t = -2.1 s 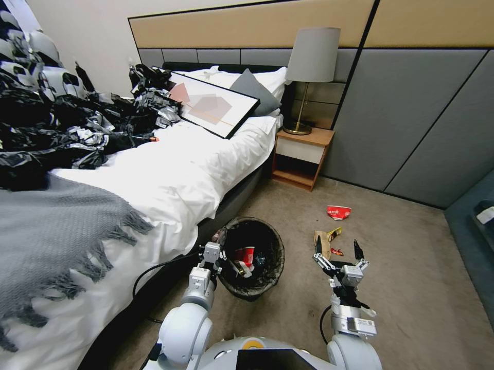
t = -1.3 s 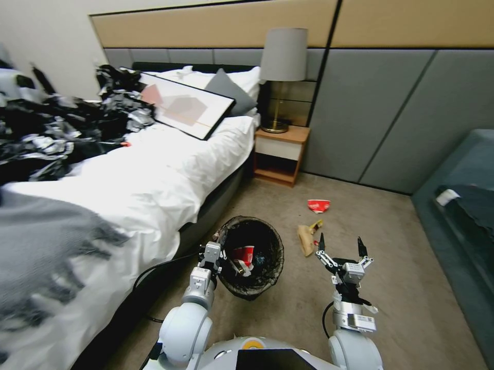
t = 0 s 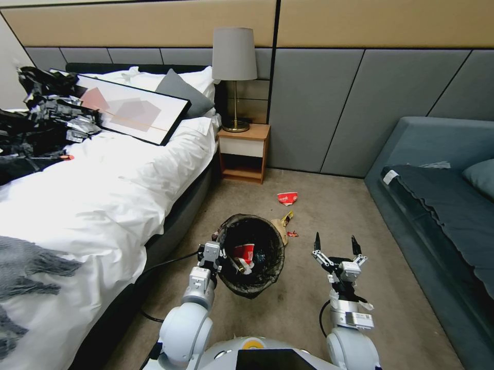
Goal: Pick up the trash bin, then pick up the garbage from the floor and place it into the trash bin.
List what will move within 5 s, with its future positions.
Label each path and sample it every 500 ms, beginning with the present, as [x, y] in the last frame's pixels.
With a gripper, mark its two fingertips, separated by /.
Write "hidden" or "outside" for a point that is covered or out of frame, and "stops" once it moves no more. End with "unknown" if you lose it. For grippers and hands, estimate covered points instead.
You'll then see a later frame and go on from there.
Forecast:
brown paper bag: [279, 232] [283, 246] [286, 260] [289, 268] [289, 268] [289, 268] [289, 268] [289, 268] [289, 268] [288, 267] [287, 264]
small red candy wrapper: [292, 234] [296, 247] [300, 260] [303, 267] [303, 267] [303, 267] [303, 267] hidden hidden hidden [303, 267]
yellow snack wrapper: [286, 220] [289, 232] [292, 243] [293, 251] stops
robot's right gripper: [350, 236]/[317, 234] [349, 237]/[315, 234] [347, 235]/[313, 234] [345, 229]/[311, 230] [337, 224]/[305, 225] [317, 229]/[293, 229] [302, 244]/[283, 245] [297, 248]/[279, 249] [296, 255]/[278, 256] [295, 263]/[279, 264] [290, 261]/[283, 261]

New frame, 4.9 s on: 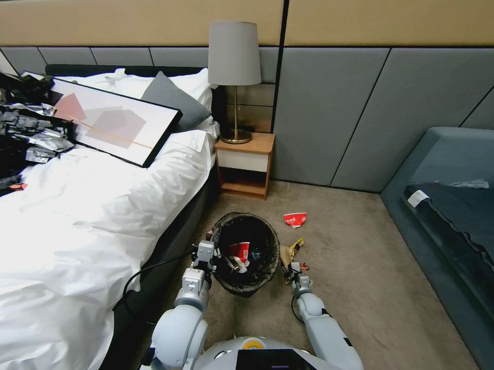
brown paper bag: [287, 264] [286, 260] [286, 256] [283, 232] [267, 200] [235, 235] [236, 245] [243, 242] [246, 245] [247, 252] [242, 255]
robot's right gripper: [291, 261]/[281, 262] [289, 260]/[288, 260] [289, 256]/[289, 256] [295, 210]/[295, 210] [281, 189]/[281, 189] [242, 238]/[242, 238] [246, 242]/[246, 242] [251, 238]/[251, 238] [257, 234]/[245, 242] [264, 231]/[240, 248] [277, 217]/[249, 236]

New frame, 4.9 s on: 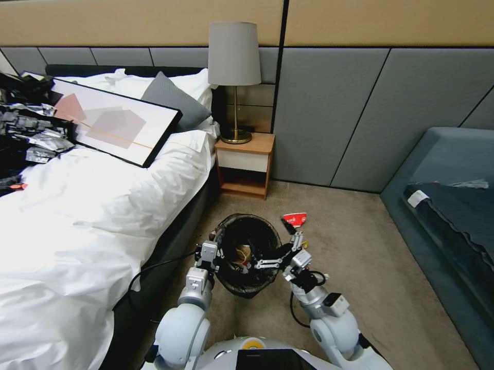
robot's right gripper: [274, 219]/[247, 238] [317, 208]/[282, 218] [354, 230]/[317, 228] [352, 225]/[317, 223] [325, 227]/[300, 227] [315, 238]/[294, 240] [313, 251]/[294, 256] [311, 260]/[293, 264] [311, 267]/[294, 272] stops

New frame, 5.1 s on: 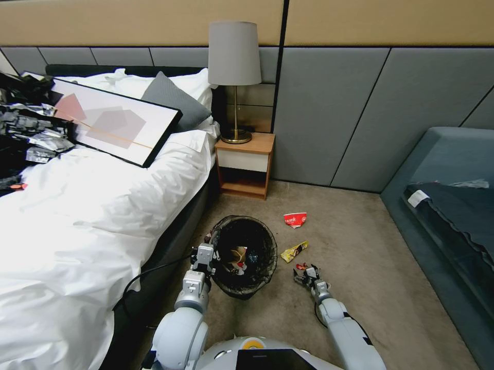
small red candy wrapper: [303, 267] [303, 267] [302, 266] [303, 264] [304, 255] [302, 233] [284, 223] [256, 239] [246, 248] [247, 251] [246, 256]
robot's right gripper: [311, 265]/[294, 270] [307, 266]/[297, 269] [303, 268]/[302, 269] [304, 266]/[304, 266] [305, 259]/[305, 259] [305, 233]/[305, 233] [281, 220]/[280, 220] [249, 248]/[249, 248] [246, 251]/[246, 251] [253, 244]/[246, 251] [265, 236]/[245, 253]

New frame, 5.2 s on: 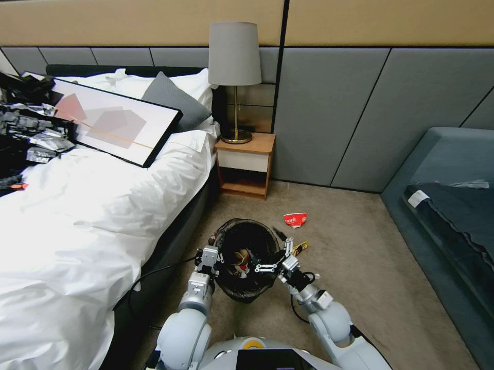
yellow snack wrapper: [294, 251] hidden [294, 251] [295, 255] [298, 264] [300, 274] [301, 279] stops
robot's right gripper: [270, 229]/[247, 248] [315, 208]/[283, 216] [338, 222]/[304, 224] [339, 224]/[306, 224] [339, 221]/[307, 222] [340, 219]/[308, 220] [340, 217]/[307, 218] [325, 245]/[299, 243] [319, 271]/[296, 267] [318, 285]/[297, 278] [312, 286]/[293, 279]

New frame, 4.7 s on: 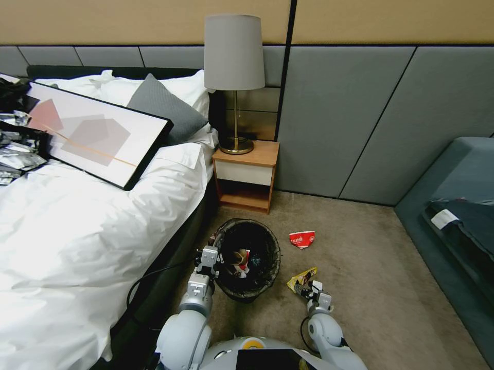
yellow snack wrapper: [302, 280] [302, 280] [302, 280] [301, 278] [302, 275] [303, 258] [288, 210] [244, 229] [239, 247] [247, 247] [251, 249]
robot's right gripper: [317, 288]/[297, 281] [309, 283]/[291, 277] [307, 279]/[292, 275] [304, 276]/[299, 274] [303, 273]/[303, 273] [304, 256]/[304, 256] [289, 210]/[288, 210] [248, 235]/[248, 235] [245, 249]/[245, 249] [253, 249]/[253, 249] [257, 244]/[250, 252]

